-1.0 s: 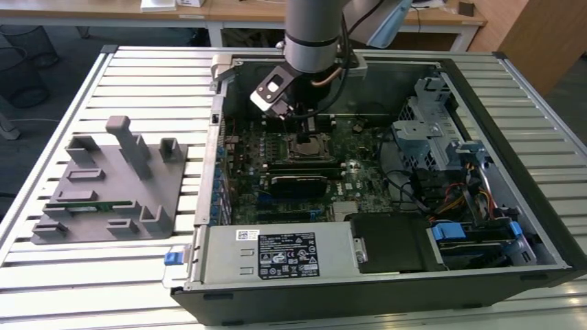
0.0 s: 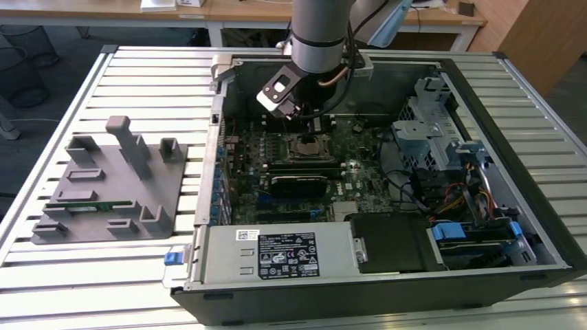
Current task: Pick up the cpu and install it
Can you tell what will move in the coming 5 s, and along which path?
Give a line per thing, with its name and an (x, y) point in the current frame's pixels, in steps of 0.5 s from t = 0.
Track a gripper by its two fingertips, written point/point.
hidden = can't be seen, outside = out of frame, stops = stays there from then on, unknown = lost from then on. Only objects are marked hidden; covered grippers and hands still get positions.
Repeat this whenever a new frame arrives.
gripper: (307, 146)/(307, 146) (307, 144)/(307, 144) (308, 137)/(308, 136) (309, 128)/(309, 128) stops

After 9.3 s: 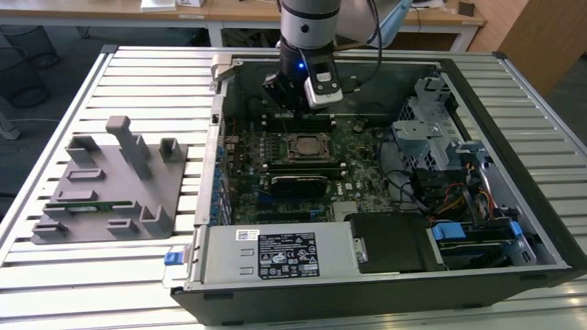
gripper: (297, 130)/(297, 130) (297, 130)/(297, 130) (296, 131)/(296, 131) (293, 132)/(293, 132) (283, 133)/(283, 133) (279, 132)/(278, 132) (277, 129)/(276, 129) (273, 126)/(273, 126) (273, 124)/(272, 124) (278, 123)/(277, 123) (289, 122)/(289, 122)

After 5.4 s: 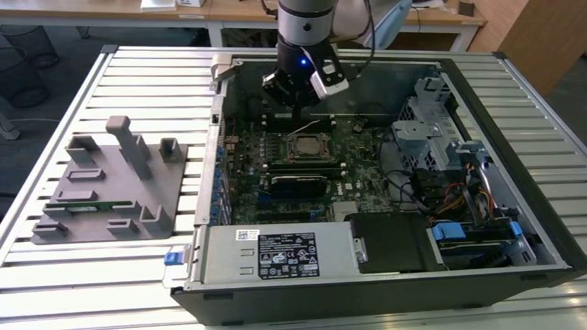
gripper: (295, 123)/(295, 123) (296, 126)/(295, 126) (298, 128)/(298, 128) (301, 128)/(301, 128) (302, 127)/(302, 127) (304, 127)/(304, 127) (307, 128)/(306, 128) (309, 130)/(308, 130) (311, 132)/(310, 132) (312, 134)/(312, 134) (313, 136)/(313, 136)

